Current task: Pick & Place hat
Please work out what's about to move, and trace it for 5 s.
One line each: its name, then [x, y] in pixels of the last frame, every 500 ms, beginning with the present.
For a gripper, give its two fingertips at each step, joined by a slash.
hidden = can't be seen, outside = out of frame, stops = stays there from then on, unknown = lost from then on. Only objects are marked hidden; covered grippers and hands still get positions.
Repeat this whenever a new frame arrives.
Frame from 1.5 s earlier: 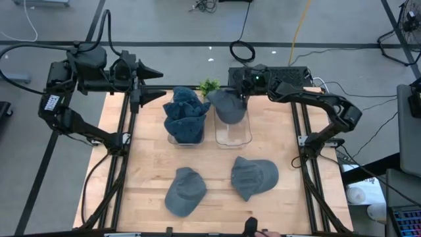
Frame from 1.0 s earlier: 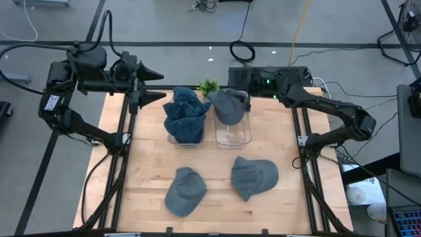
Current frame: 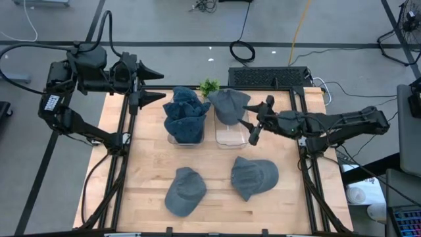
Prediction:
robot's left gripper: [164, 77]/[166, 95] [163, 81]/[165, 98] [161, 78]/[165, 95] [161, 78]/[165, 95] [159, 83]/[163, 98] [158, 84]/[163, 100] [158, 84]/[163, 100] [158, 86]/[162, 101] stops
robot's right gripper: [237, 119]/[242, 108] [242, 129]/[248, 118] [247, 129]/[256, 118] [257, 117]/[269, 106] [263, 122]/[276, 110] [260, 129]/[276, 113] [242, 141]/[253, 124] [226, 159]/[227, 140] [242, 168]/[243, 153] [261, 161]/[271, 152] [274, 163]/[287, 157]

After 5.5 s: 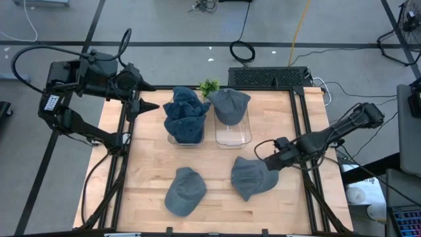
grey baseball cap: [254, 178] [254, 178] [254, 178] [249, 178] [246, 173] [243, 163] [249, 124] [249, 92] [231, 76] [218, 63] [216, 64]
robot's left gripper: [156, 91]/[159, 107] [156, 91]/[159, 106] [156, 91]/[160, 106] [156, 91]/[160, 106] [157, 90]/[160, 105] [156, 88]/[161, 103] [156, 88]/[162, 100] [161, 78]/[166, 91] [177, 74]/[177, 93] [204, 80]/[202, 100] [210, 78]/[209, 96]
robot's right gripper: [273, 165]/[285, 162] [271, 169]/[281, 168] [265, 172]/[272, 173] [266, 177]/[267, 177] [264, 176]/[264, 176] [261, 168]/[261, 168] [265, 142]/[265, 142] [262, 118]/[262, 118] [241, 98]/[241, 98] [235, 91]/[235, 91] [236, 90]/[236, 90]

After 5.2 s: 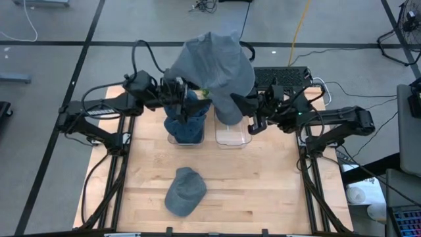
grey baseball cap: [214, 67] [209, 74] [202, 77] [194, 84] [181, 99] [182, 111] [194, 120] [202, 127] [205, 133] [205, 134] [210, 132]
robot's left gripper: [212, 82]/[211, 100] [215, 90]/[213, 105] [212, 101]/[212, 101] [192, 110]/[192, 110] [173, 122]/[173, 122] [170, 133]/[170, 133] [177, 139]/[177, 139] [186, 144]/[186, 144] [186, 148]/[186, 148] [185, 147]/[185, 148] [185, 142]/[185, 143]
robot's right gripper: [230, 94]/[230, 94] [224, 99]/[224, 99] [220, 101]/[220, 100] [220, 124]/[216, 115] [234, 109]/[230, 101] [238, 97]/[235, 86] [235, 104]/[231, 93] [231, 110]/[228, 99] [217, 121]/[214, 110] [215, 126]/[215, 125] [229, 133]/[229, 132]

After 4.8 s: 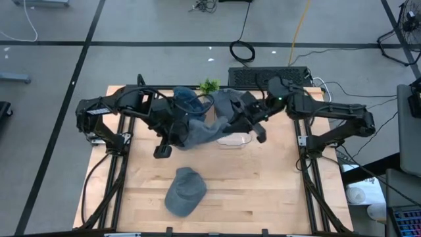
grey baseball cap: [203, 133] [220, 130] [230, 138] [227, 127] [227, 120] [230, 117] stops
robot's left gripper: [183, 145]/[183, 145] [189, 130]/[188, 136] [179, 97]/[180, 112] [160, 82]/[162, 97] [147, 79]/[150, 94] [141, 76]/[144, 92] stops
robot's right gripper: [222, 130]/[222, 130] [238, 130]/[238, 130] [238, 133]/[237, 133] [229, 124]/[229, 123] [230, 113]/[230, 113] [230, 106]/[230, 106] [226, 106]/[226, 106] [226, 107]/[226, 104] [228, 102]/[232, 90] [227, 105]/[233, 90] [224, 122]/[230, 106]

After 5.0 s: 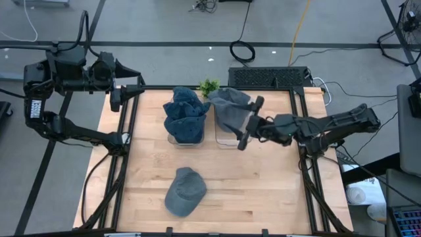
robot's left gripper: [141, 75]/[145, 90] [141, 75]/[145, 90] [144, 84]/[144, 99] [149, 97]/[149, 107] [174, 122]/[170, 137] [181, 140]/[175, 156] [190, 155]/[181, 169] [198, 165]/[189, 177] [202, 175]/[193, 186] [203, 181]/[193, 190] [195, 184]/[189, 190]
robot's right gripper: [224, 122]/[230, 106] [227, 121]/[238, 105] [229, 102]/[240, 85] [225, 121]/[227, 102] [227, 124]/[227, 103] [229, 117]/[230, 96] [236, 108]/[236, 86] [250, 102]/[248, 80] [248, 105]/[247, 83] [247, 105]/[246, 83] [243, 108]/[242, 85]

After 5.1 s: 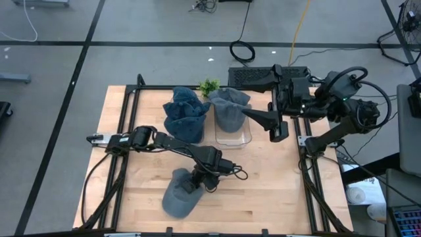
grey baseball cap: [183, 194] [184, 187] [195, 170] [178, 144] [177, 137] [176, 130] [188, 135] [192, 135] [192, 129] [197, 130] [203, 134]
robot's left gripper: [193, 185]/[190, 189] [186, 179]/[186, 179] [179, 169]/[179, 169] [166, 145]/[166, 146] [155, 120]/[155, 120] [158, 118]/[158, 118] [177, 130]/[177, 130] [182, 129]/[182, 129] [183, 128]/[182, 128] [178, 113]/[177, 122] [170, 100]/[164, 120]
robot's right gripper: [241, 109]/[241, 86] [239, 103]/[242, 80] [238, 90]/[245, 70] [235, 100]/[241, 83] [229, 113]/[233, 95] [211, 123]/[213, 111] [209, 130]/[209, 121] [209, 141]/[207, 134] [208, 139]/[208, 138] [221, 136]/[221, 136] [247, 139]/[247, 139]

